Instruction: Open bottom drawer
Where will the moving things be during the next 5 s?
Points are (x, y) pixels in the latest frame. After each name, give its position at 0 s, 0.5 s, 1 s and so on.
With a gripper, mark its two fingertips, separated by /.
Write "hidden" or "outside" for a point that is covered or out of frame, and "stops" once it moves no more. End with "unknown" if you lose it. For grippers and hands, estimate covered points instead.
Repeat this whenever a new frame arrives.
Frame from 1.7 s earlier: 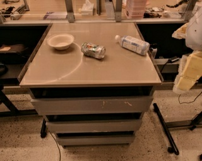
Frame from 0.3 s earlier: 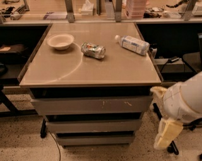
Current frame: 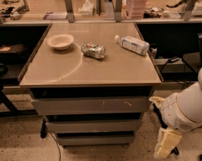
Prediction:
robot gripper: (149, 99)/(158, 157) (142, 115)/(151, 160) (137, 125)/(146, 160) (134, 132)/(142, 160) (132, 139)/(138, 160) (129, 143)/(134, 160) (130, 142)/(133, 160) (131, 139)/(133, 160) (130, 138)/(131, 160) (128, 136)/(128, 160) (128, 136)/(127, 160)

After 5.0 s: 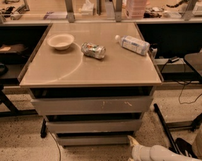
robot gripper: (128, 136)/(127, 160) (125, 136)/(125, 160) (125, 134)/(125, 160) (125, 131)/(125, 160) (125, 130)/(124, 158) (124, 131)/(124, 158) (124, 131)/(124, 158) (123, 131)/(123, 158) (123, 131)/(122, 155) (122, 132)/(121, 151) (121, 134)/(120, 143)

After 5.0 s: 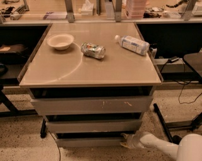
gray drawer: (95, 140) (95, 143) (95, 143) (95, 144) (95, 146) (95, 147) (95, 148) (95, 148) (95, 149) (95, 150) (95, 151)
robot gripper: (121, 134)/(120, 143) (121, 138)/(120, 147) (121, 139)/(121, 148) (122, 140)/(122, 151) (125, 144)/(125, 160) (125, 146)/(125, 159) (126, 148)/(126, 158) (126, 143)/(128, 160) (127, 147)/(129, 160) (128, 153)/(129, 160) (128, 157)/(129, 160)

